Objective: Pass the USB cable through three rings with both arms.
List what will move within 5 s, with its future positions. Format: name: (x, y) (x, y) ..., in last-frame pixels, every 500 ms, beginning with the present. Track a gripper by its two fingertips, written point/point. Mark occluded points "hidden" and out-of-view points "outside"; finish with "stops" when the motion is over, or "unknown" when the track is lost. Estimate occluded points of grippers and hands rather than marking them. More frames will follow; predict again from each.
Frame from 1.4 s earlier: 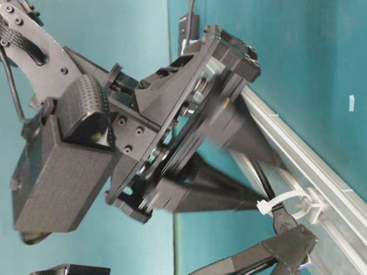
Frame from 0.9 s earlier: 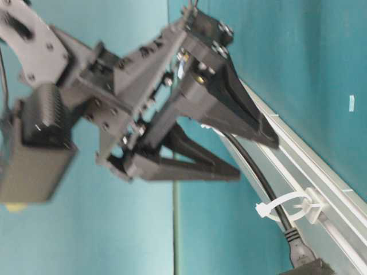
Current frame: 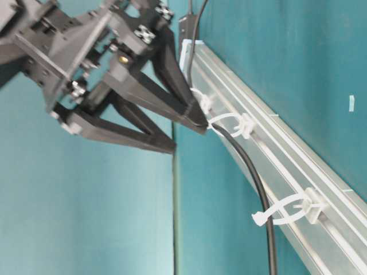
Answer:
black USB cable: (239, 148) (241, 147) (243, 145) (243, 145) (243, 145) (243, 145) (243, 145) (243, 145) (244, 144) stops
left gripper: (205, 129)/(174, 149) (191, 125)/(164, 139) (177, 121)/(153, 129) (173, 121)/(150, 128) (171, 123)/(148, 130) (169, 124)/(147, 131) (170, 125)/(148, 132) (171, 125)/(149, 132) outside outside outside

